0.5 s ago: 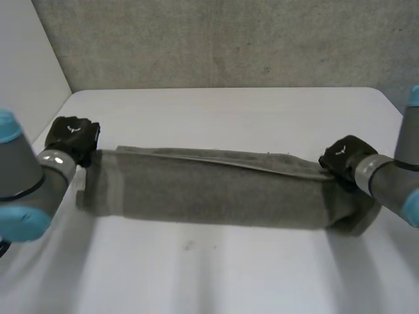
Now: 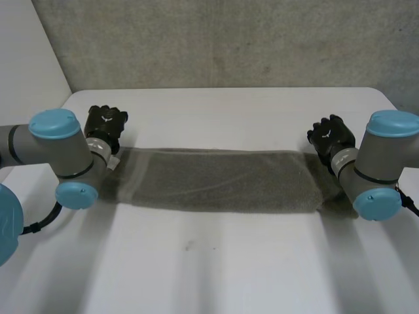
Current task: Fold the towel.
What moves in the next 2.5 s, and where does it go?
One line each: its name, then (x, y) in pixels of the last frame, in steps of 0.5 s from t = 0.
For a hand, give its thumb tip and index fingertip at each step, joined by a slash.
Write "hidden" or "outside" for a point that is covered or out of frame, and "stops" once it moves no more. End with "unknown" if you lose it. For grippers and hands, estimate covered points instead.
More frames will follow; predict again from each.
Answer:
gray towel: (227, 181) (227, 181) (228, 181) (251, 183) (266, 185) (224, 183)
left robot hand: (117, 150)/(125, 116) (103, 143)/(116, 92) (107, 179)/(118, 119) (107, 185)/(118, 125) stops
right robot hand: (323, 163)/(310, 137) (348, 173)/(333, 126) (351, 210)/(346, 185) (361, 204)/(358, 190) outside (161, 215)/(145, 203)

